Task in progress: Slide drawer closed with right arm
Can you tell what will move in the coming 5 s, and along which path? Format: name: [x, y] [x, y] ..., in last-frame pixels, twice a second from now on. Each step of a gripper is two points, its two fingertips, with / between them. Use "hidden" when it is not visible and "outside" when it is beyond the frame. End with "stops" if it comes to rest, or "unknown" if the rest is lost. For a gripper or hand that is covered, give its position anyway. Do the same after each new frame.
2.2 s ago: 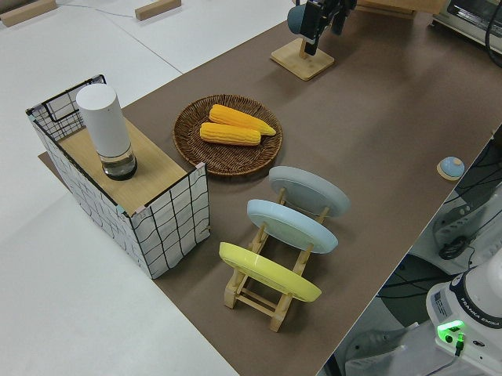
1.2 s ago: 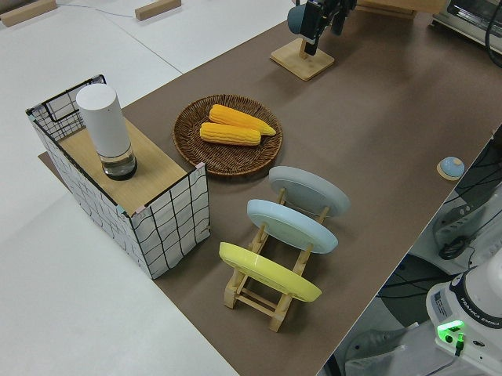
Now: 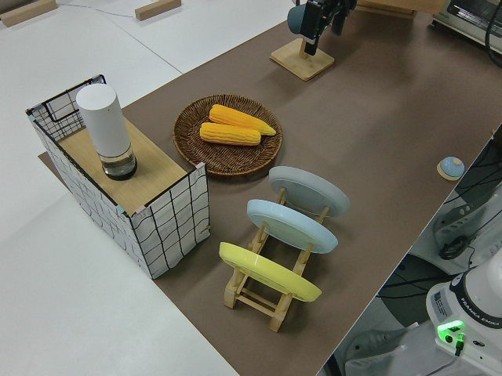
right gripper: outside outside outside outside outside [406, 3]/[410, 2] [405, 3]/[409, 3] [402, 4]/[406, 3] [399, 5]/[403, 4] [397, 5]/[401, 4] [394, 5]/[398, 4]

